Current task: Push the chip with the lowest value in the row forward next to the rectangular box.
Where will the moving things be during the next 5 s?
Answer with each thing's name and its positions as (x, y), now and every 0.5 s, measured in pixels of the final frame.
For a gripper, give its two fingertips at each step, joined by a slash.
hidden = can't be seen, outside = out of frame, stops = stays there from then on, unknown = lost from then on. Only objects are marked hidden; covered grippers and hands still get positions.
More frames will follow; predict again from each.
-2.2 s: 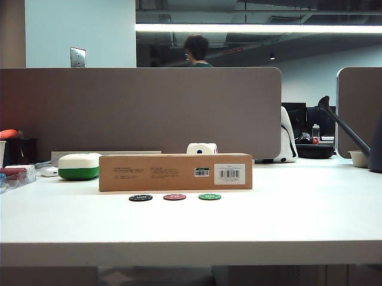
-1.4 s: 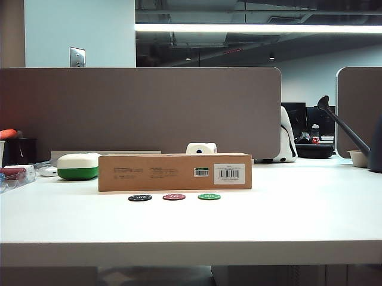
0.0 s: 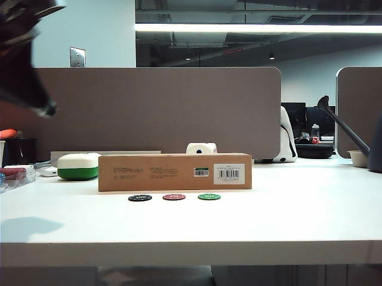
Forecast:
robot's left gripper: (48, 116)/(48, 116) (112, 121)/(112, 121) (115, 134)/(115, 134) stops
robot's right gripper: outside outside outside outside (300, 92)/(300, 92) (179, 182)/(179, 182) (165, 196)/(165, 196) (174, 199)/(174, 199) (168, 201)/(168, 201) (173, 204)/(173, 204) (178, 199)/(178, 199)

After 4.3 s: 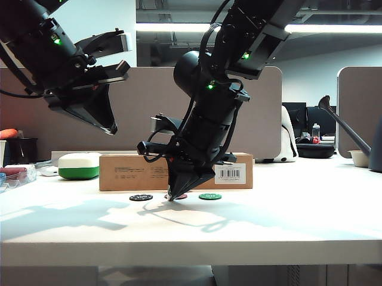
red poker chip: (176, 196) (174, 195) (172, 193) (170, 192) stops
robot's left gripper: (115, 131)/(115, 131) (115, 131)/(115, 131) (115, 131)/(115, 131) (115, 131)/(115, 131) (115, 131)/(115, 131) (115, 131)/(115, 131) (115, 131)/(115, 131) (115, 131)/(115, 131) (114, 128)/(114, 128) (89, 39)/(89, 39) outside
robot's right gripper: (171, 203)/(171, 203) (179, 201)/(179, 201) (176, 199)/(176, 199) (171, 196)/(171, 196) (172, 194)/(172, 194) (183, 156)/(183, 156) (211, 135)/(211, 135) (265, 114)/(265, 114) (311, 80)/(311, 80) (355, 53)/(355, 53) (365, 26)/(365, 26)

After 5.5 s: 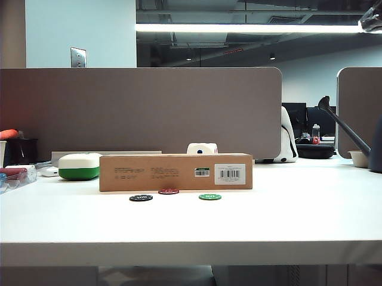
robot's right gripper: (365, 26)/(365, 26) (365, 26)/(365, 26) (365, 26)/(365, 26) (365, 26)/(365, 26) (365, 26)/(365, 26) (365, 26)/(365, 26) (365, 26)/(365, 26) (365, 26)/(365, 26) outside outside outside

